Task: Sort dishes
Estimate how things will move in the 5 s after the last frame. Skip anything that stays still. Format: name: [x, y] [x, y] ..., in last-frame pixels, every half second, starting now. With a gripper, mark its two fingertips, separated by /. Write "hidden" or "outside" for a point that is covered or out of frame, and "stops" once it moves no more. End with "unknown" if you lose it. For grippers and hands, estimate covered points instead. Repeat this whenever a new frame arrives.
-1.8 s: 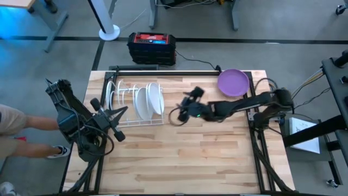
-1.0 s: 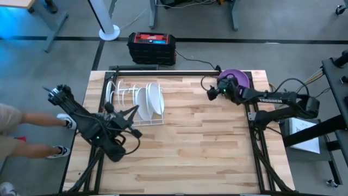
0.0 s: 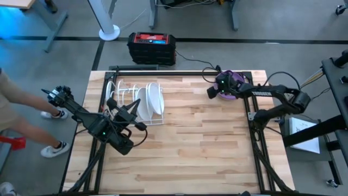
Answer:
purple plate: [229, 85] [229, 85] [229, 85] [229, 85] [229, 85] [229, 85] [229, 84] [224, 85] [210, 94] [203, 100] [202, 100]
right gripper: [217, 90]/[223, 83] [215, 91]/[221, 84] [216, 91]/[222, 84] [216, 91]/[221, 85] [217, 91]/[221, 86] [217, 91]/[221, 87] [218, 90]/[220, 88] [219, 90]/[221, 89] [214, 98]/[215, 97] [209, 105]/[209, 104] [205, 109]/[206, 108]

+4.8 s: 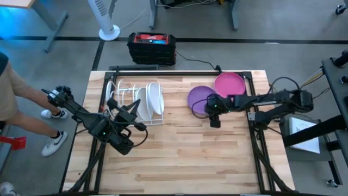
purple plate: [203, 100] [200, 100] [197, 99] [191, 95] [183, 90] stops
right gripper: [207, 109]/[207, 107] [203, 110]/[203, 108] [199, 110]/[199, 109] [194, 109]/[194, 107] [188, 106]/[189, 105] stops

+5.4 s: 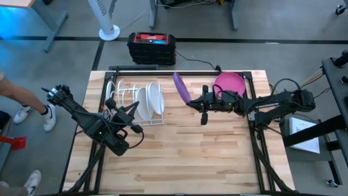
purple plate: [182, 88] [182, 87] [182, 87] [184, 87] [185, 87] [184, 88] [182, 88] [182, 82] [172, 77] [150, 77] [135, 79]
left gripper: [138, 101]/[139, 102] [137, 98]/[139, 99] [137, 96]/[138, 97] [137, 94]/[138, 95] [137, 91]/[138, 92] [136, 90]/[138, 91] [137, 91]/[138, 92] [138, 92]/[139, 93] [136, 88]/[137, 89] [126, 77]/[128, 78] [116, 66]/[118, 67]
right gripper: [186, 105]/[189, 102] [185, 103]/[189, 100] [185, 102]/[189, 100] [185, 102]/[189, 99] [186, 101]/[189, 99] [185, 102]/[188, 100] [183, 103]/[185, 101] [183, 97]/[186, 94] [173, 94]/[176, 92] [152, 97]/[155, 94] [137, 99]/[141, 96]

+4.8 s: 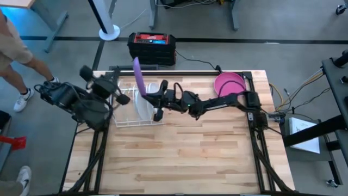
purple plate: [139, 77] [129, 82] [122, 87] [123, 91] [124, 94] stops
left gripper: [118, 68]/[120, 69] [114, 63]/[116, 64] [112, 61]/[113, 62] [113, 63]/[115, 65] [114, 64]/[115, 65] [117, 68]/[119, 70] [122, 94]/[124, 96] [127, 107]/[128, 109] [132, 117]/[133, 118] stops
right gripper: [141, 97]/[145, 94] [130, 101]/[134, 99] [122, 106]/[126, 104] [123, 109]/[126, 107] [122, 112]/[126, 109] stops

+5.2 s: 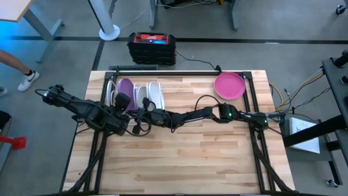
purple plate: [126, 95] [126, 95] [125, 96] [125, 97] [125, 100] [127, 102] [128, 102] [128, 102] [128, 100] [129, 96] [129, 95]
left gripper: [130, 115]/[132, 117] [131, 115]/[132, 116] [132, 114]/[133, 115] [130, 111]/[131, 113] [128, 109]/[128, 111] [128, 112]/[128, 114] [127, 113]/[128, 115] [128, 113]/[128, 115] [130, 114]/[130, 115] stops
right gripper: [125, 113]/[128, 111] [124, 113]/[128, 111] [123, 113]/[127, 111] [123, 113]/[127, 111] [124, 114]/[127, 112] [124, 116]/[128, 113] [125, 116]/[128, 113] [125, 117]/[129, 112] [126, 120]/[130, 110] [129, 121]/[133, 109] [139, 120]/[142, 106]

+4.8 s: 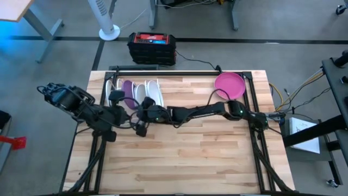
left gripper: [130, 117]/[130, 118] [128, 114]/[129, 116] [126, 121]/[126, 122] [130, 112]/[130, 113] [138, 113]/[138, 115] [142, 111]/[143, 112] [149, 108]/[150, 110] [158, 110]/[159, 112] [167, 115]/[169, 117] [175, 117]/[177, 118] [182, 115]/[183, 116]
right gripper: [132, 121]/[136, 108] [148, 117]/[151, 102] [178, 103]/[185, 90] [192, 102]/[200, 91] [201, 100]/[210, 89] [204, 98]/[214, 89] [212, 96]/[222, 88] [217, 95]/[226, 86] stops

